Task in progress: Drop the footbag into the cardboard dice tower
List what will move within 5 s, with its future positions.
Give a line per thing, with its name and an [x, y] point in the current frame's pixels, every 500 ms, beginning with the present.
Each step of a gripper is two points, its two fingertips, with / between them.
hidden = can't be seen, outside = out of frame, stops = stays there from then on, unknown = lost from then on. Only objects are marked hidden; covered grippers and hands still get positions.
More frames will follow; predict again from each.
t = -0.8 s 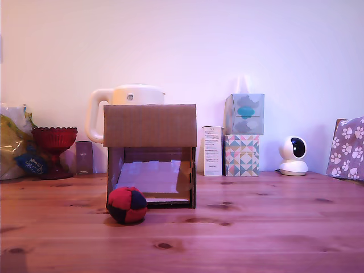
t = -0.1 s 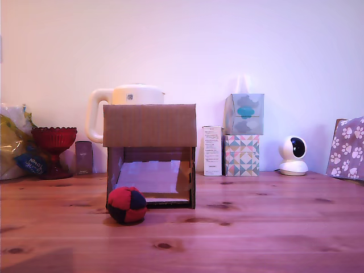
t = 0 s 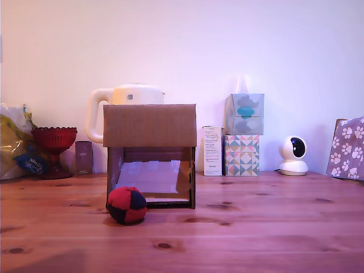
red and black footbag: [127, 205] [127, 205] [127, 205] [127, 205] [127, 205] [127, 205] [126, 205] [125, 159] [122, 73] [139, 52] [159, 75]
gripper: outside outside [50, 89]/[50, 89] [85, 130]/[87, 128] [94, 165]/[123, 156] [115, 198]/[147, 195] [126, 205]/[144, 204] [133, 166]/[138, 165] [120, 57]/[125, 54] [143, 58]/[148, 56] [165, 86]/[170, 84]

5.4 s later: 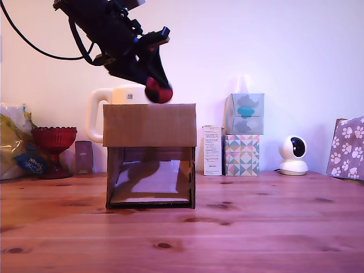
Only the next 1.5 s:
red and black footbag: [159, 90] [132, 203] stops
gripper: [157, 86]/[170, 82] [142, 74]/[160, 68] [141, 46]/[142, 46] [111, 118]/[112, 118]

